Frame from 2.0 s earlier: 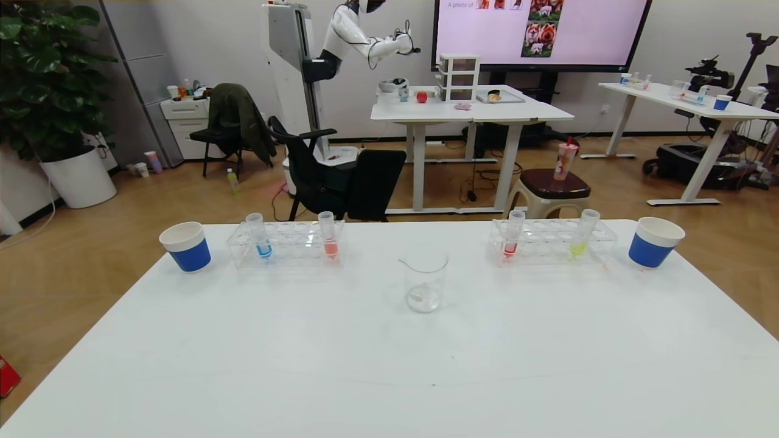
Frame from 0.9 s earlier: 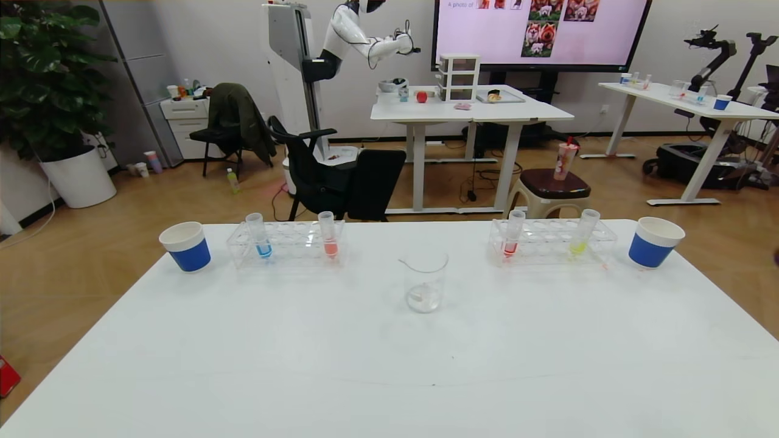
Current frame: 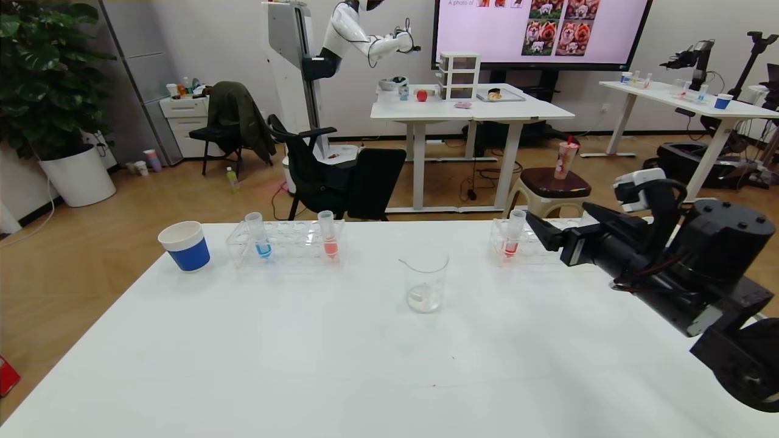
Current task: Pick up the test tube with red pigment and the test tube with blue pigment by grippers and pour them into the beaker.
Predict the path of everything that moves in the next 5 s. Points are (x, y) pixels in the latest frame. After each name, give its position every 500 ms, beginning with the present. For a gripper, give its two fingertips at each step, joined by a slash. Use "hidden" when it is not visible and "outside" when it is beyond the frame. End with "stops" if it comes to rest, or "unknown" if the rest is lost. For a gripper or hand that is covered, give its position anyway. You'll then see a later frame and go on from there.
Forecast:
test tube with red pigment: (512, 235) (512, 235) (512, 235) (512, 234) (514, 229) (514, 211) (493, 197) (460, 198) (447, 198) (440, 205) (437, 208)
robot's right gripper: (535, 208)/(588, 201) (508, 222)/(557, 220) (494, 212)/(540, 211) (494, 211)/(532, 211) (507, 207)/(519, 207) (510, 186)/(524, 186) (487, 170)/(500, 166) (442, 186)/(452, 173) (430, 193)/(437, 179) (426, 209)/(431, 194) (427, 212)/(431, 199)

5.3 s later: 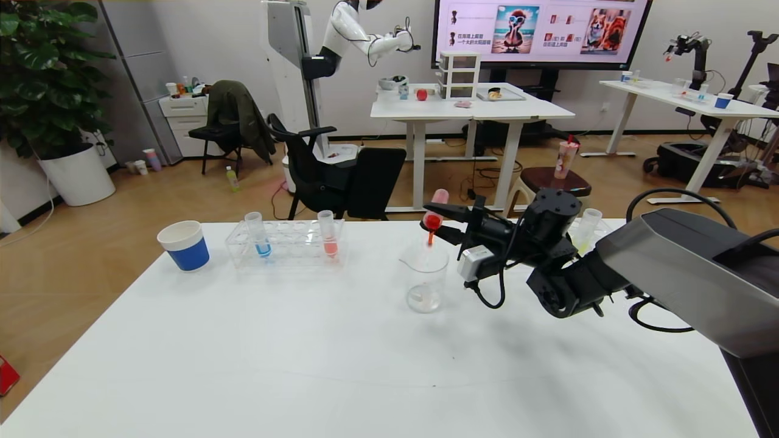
test tube with red pigment: (436, 209) (436, 211) (438, 210) (461, 194) (485, 179) (506, 178) (530, 194) (588, 194) (645, 195) (687, 201) (668, 220)
robot's right gripper: (422, 216)/(425, 203) (421, 221)/(423, 209) (421, 223)/(422, 214) (423, 215)/(426, 204) (462, 144)/(473, 131) (496, 155)/(510, 151) (516, 167)/(531, 165) (607, 147)/(622, 146) (681, 146)/(698, 146) (685, 174)/(701, 175) (663, 199)/(678, 200)

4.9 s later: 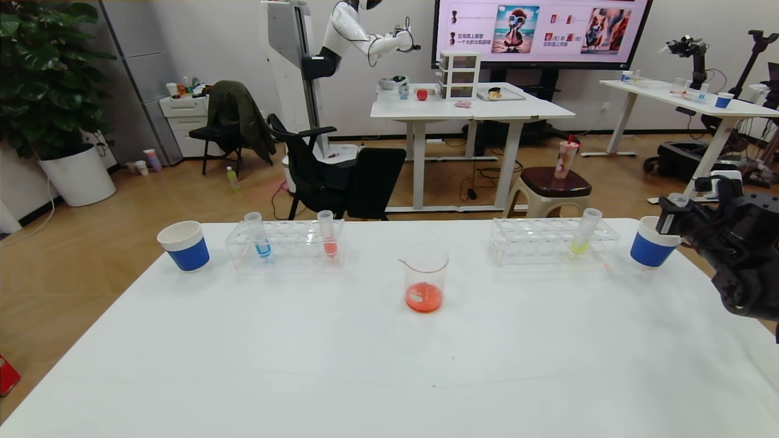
test tube with red pigment: (669, 218) (663, 227) (662, 230) hidden hidden (643, 236) stops
robot's right gripper: (667, 194)/(682, 195) (660, 204)/(674, 205) (651, 204)/(680, 206) (629, 188)/(681, 192) (569, 154)/(621, 155) (615, 115)/(681, 117) outside outside outside outside outside

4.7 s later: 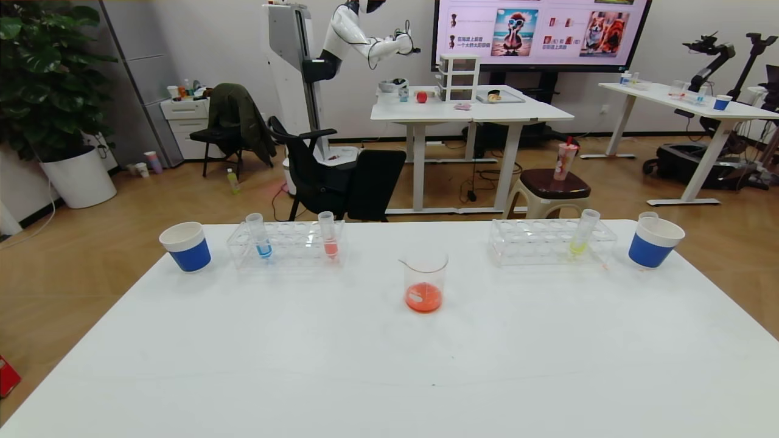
test tube with blue pigment: (259, 237) (259, 237) (259, 237) (259, 237) (259, 237) (259, 237) (259, 237) (259, 237) (259, 235) (256, 212) (261, 183)
robot's left gripper: outside outside outside/(59, 315) (122, 207)/(195, 210) (199, 239)/(254, 239) (221, 241)/(270, 240) (233, 222)/(279, 220) (237, 222)/(282, 221) (253, 220)/(266, 220) (256, 201)/(269, 200) (249, 165)/(262, 165)

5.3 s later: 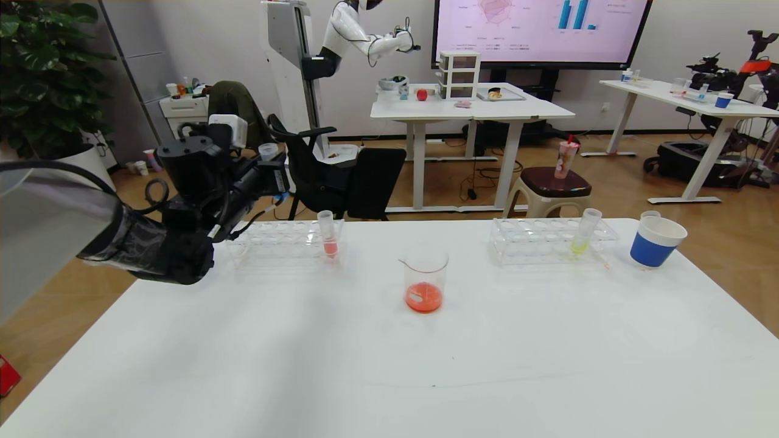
test tube with blue pigment: (274, 174) (354, 164) (413, 180) (422, 197) (419, 210) (414, 216) (412, 217) (412, 218) (413, 219) (413, 219) (394, 203)
robot's left gripper: (270, 155)/(283, 155) (359, 135)/(371, 141) (430, 155)/(439, 168) (440, 183)/(444, 199) (439, 204)/(440, 218) (436, 213)/(437, 226) (431, 215)/(431, 227) (432, 219)/(431, 229) (436, 228)/(433, 237) (435, 219)/(434, 230) (406, 153)/(417, 164)

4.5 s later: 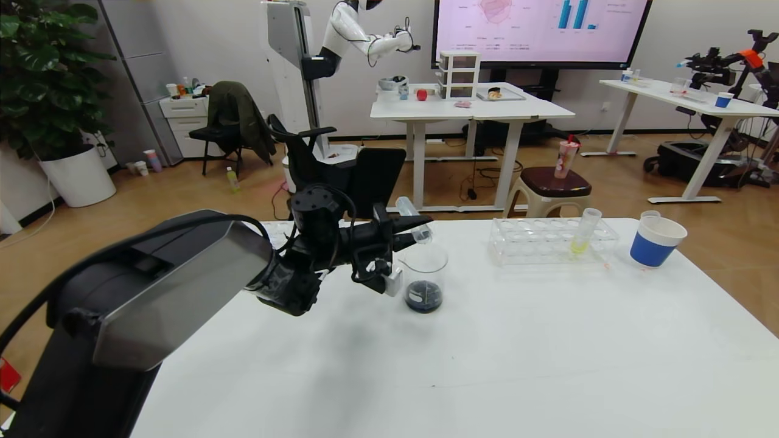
test tube with blue pigment: (414, 220) (396, 204) (381, 198) (358, 199) (261, 183) (156, 190) (156, 206) (173, 225) (179, 235) (181, 238) hidden
robot's left gripper: (435, 221)/(434, 232) (410, 154)/(420, 166) (382, 166)/(397, 169) (370, 182)/(384, 184) (256, 160)/(270, 160) (145, 172)/(160, 170) (150, 187)/(163, 185) (170, 211)/(183, 209) (167, 219)/(191, 216) (155, 211)/(204, 205) (207, 180)/(256, 178)

